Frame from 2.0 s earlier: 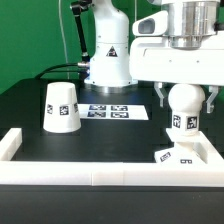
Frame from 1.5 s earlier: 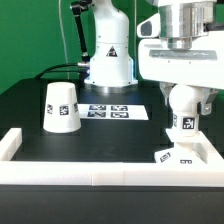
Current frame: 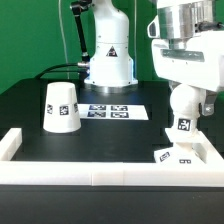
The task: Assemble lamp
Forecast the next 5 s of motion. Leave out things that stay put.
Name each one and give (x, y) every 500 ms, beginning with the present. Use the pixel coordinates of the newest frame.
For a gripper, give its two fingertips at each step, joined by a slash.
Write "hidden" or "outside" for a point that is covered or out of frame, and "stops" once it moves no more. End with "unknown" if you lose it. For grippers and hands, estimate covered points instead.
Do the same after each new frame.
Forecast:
white lamp bulb: (186, 108) (187, 108) (188, 108) (191, 108) (189, 108) (187, 108) stops
gripper: (182, 105)/(205, 112) (178, 106)/(215, 109) (174, 108)/(216, 107) (175, 106)/(215, 102) (177, 106)/(209, 100) (184, 107)/(197, 100) (197, 112)/(191, 104) (197, 114)/(180, 107) (194, 113)/(180, 108) (183, 113)/(183, 108) (178, 112)/(195, 109)

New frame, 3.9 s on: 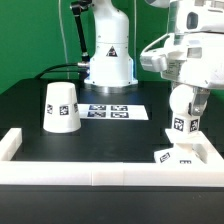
white lamp bulb: (187, 108) (187, 108) (188, 108) (187, 108) (187, 108) (187, 108) (186, 108) (184, 108) stops
white lamp base: (182, 153) (182, 153) (182, 153) (182, 152) (181, 151) (182, 151) (181, 152) (178, 151) (178, 151) (179, 152) (179, 152)
gripper: (194, 113)/(180, 108) (186, 113)/(180, 108) (179, 113)/(194, 109) (173, 112)/(198, 110) (169, 109)/(203, 109) (170, 110)/(205, 110) (173, 108)/(203, 111) (176, 108)/(200, 111) (176, 108)/(200, 112) (175, 98)/(208, 100) (171, 84)/(208, 82)

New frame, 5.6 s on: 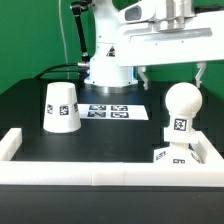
white lampshade: (62, 108) (62, 108) (62, 108) (62, 108) (62, 108) (62, 108) (62, 108) (62, 108) (69, 102) (79, 95) (97, 82)
gripper: (153, 89)/(191, 87) (135, 93)/(173, 91) (77, 87)/(112, 86) (64, 83)/(98, 83) (64, 80)/(95, 80) (63, 82)/(93, 82) (62, 86)/(92, 86) (65, 90)/(88, 90) (74, 92)/(78, 92) (86, 87)/(88, 87) (116, 60)/(118, 60)

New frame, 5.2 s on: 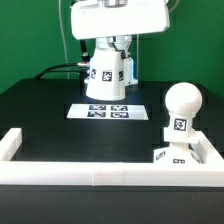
white lamp base: (179, 152) (179, 152) (179, 152) (179, 152) (179, 152) (179, 152) (178, 153) (178, 153) (178, 154) (169, 153) (168, 153)
white lampshade: (107, 75) (113, 73) (146, 59) (156, 55) (168, 56) (175, 66) (183, 75) (187, 88) (185, 105) (173, 111) (173, 114)
gripper: (119, 59)/(121, 59) (129, 55)/(131, 54) (163, 36)/(165, 36) (165, 36)/(167, 35) (190, 24)/(192, 23) (196, 24)/(199, 23) (202, 41)/(205, 41) (204, 69)/(207, 68) (203, 85)/(206, 85) (194, 84)/(222, 81) (204, 74)/outside

